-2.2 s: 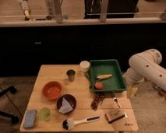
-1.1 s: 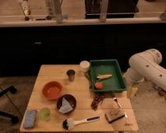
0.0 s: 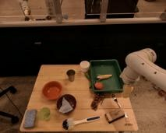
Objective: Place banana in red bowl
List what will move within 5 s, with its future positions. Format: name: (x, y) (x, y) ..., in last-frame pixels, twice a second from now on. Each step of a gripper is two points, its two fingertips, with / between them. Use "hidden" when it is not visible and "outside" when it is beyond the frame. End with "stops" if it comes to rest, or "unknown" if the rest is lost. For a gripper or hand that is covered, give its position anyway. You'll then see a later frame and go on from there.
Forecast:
robot's right gripper: (124, 97)/(120, 79) (120, 96)/(116, 79) (117, 97)/(114, 80) (116, 99)/(113, 82) (113, 100)/(110, 83) (110, 101)/(108, 84) (109, 101)/(107, 84) (109, 95)/(106, 79) (109, 89)/(106, 73) (109, 85)/(103, 69) (107, 81)/(102, 67)

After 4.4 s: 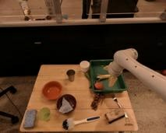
yellow banana: (104, 77) (104, 77) (104, 77) (104, 77) (104, 77) (104, 77) (104, 77) (104, 77) (101, 77) (98, 77) (95, 77)
robot's right gripper: (109, 85)/(104, 70) (107, 81)/(102, 67) (107, 82)/(102, 69) (108, 83)/(102, 70) (108, 85)/(103, 72) (108, 86)/(103, 73) (108, 87)/(103, 74) (108, 88)/(104, 75) (107, 86)/(105, 79) (106, 83)/(105, 81) (105, 82)/(104, 79)

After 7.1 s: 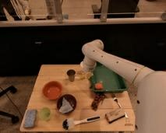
yellow banana: (82, 77) (76, 78) (70, 79) (64, 80) (59, 82) (54, 84) (52, 86) (51, 86) (49, 87) (48, 88) (47, 88)
robot's right gripper: (85, 77)/(85, 76) (78, 77)/(78, 76) (73, 78)/(73, 77) (67, 79)/(66, 78) (62, 81)/(61, 79) (58, 83)/(58, 81) (57, 85)/(56, 83) (56, 85)/(55, 83) (54, 85)/(53, 85) (51, 86)/(50, 85) (50, 87)/(49, 86)

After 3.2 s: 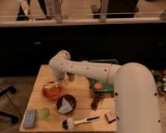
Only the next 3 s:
yellow banana: (51, 86) (51, 87) (49, 88) (47, 88) (47, 88) (48, 88) (49, 88)
robot's right gripper: (56, 85)/(55, 83) (55, 85)/(55, 84) (52, 86)/(52, 85) (50, 87)/(50, 86) (50, 88)/(49, 86) (53, 91)/(47, 82) (57, 94)/(48, 80)

